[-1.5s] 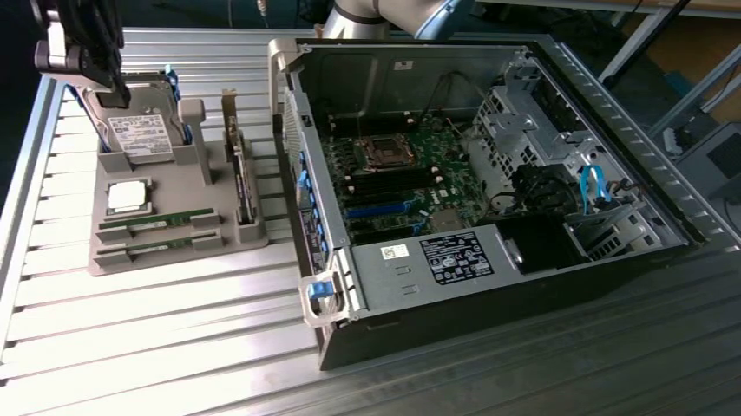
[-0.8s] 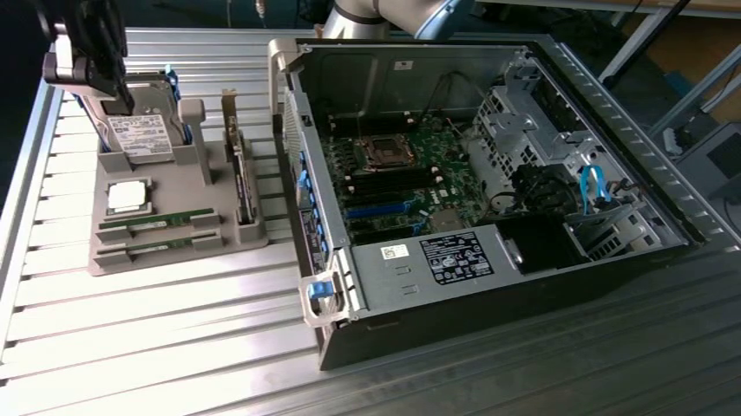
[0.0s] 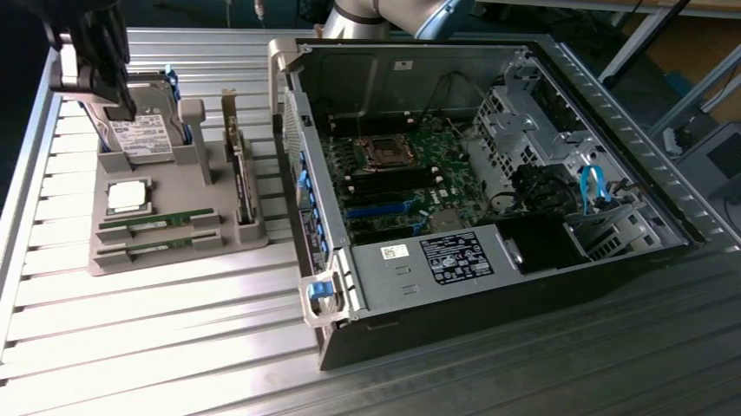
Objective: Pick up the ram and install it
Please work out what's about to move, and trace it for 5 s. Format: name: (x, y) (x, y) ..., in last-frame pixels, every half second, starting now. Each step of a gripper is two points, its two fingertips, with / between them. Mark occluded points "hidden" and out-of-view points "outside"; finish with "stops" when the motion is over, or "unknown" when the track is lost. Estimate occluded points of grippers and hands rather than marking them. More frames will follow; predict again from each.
gripper: (95, 128)/(95, 128) (97, 131)/(97, 131) (99, 136)/(99, 136) (101, 138)/(100, 139) (102, 141)/(102, 141) (103, 144)/(103, 144) (104, 146)/(104, 146) (105, 150)/(105, 150) (106, 150)/(106, 150) (106, 150)/(106, 151) (107, 146)/(105, 157)

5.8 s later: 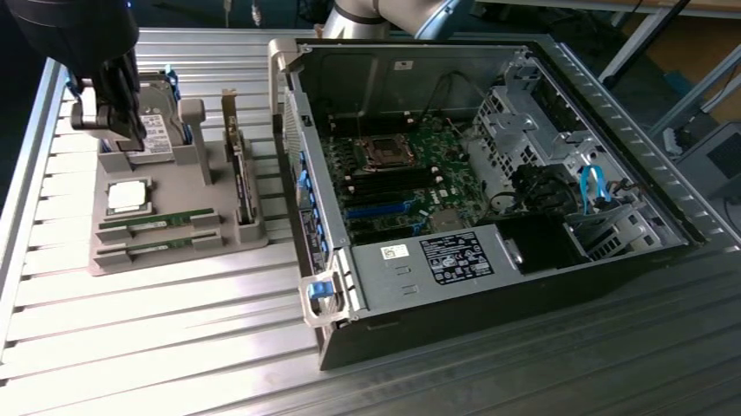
gripper: (108, 149)/(106, 160) (110, 153)/(108, 163) (112, 156)/(110, 166) (114, 160)/(112, 170) (116, 163)/(114, 173) (117, 166)/(115, 176) (119, 169)/(117, 179) (119, 169)/(117, 179) (118, 174)/(117, 184) (118, 180)/(116, 190) (117, 184)/(115, 194)

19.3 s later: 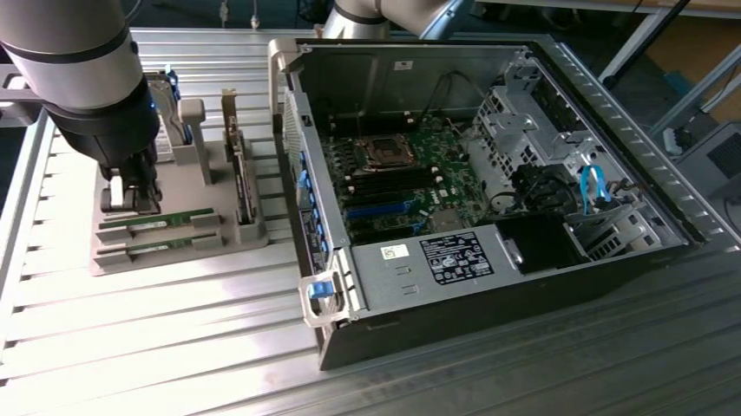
gripper: (127, 212)/(125, 223) (127, 214)/(125, 225) (127, 216)/(125, 227) (127, 218)/(125, 229) (126, 219)/(125, 230) (127, 221)/(125, 232) (127, 223)/(126, 234) stops

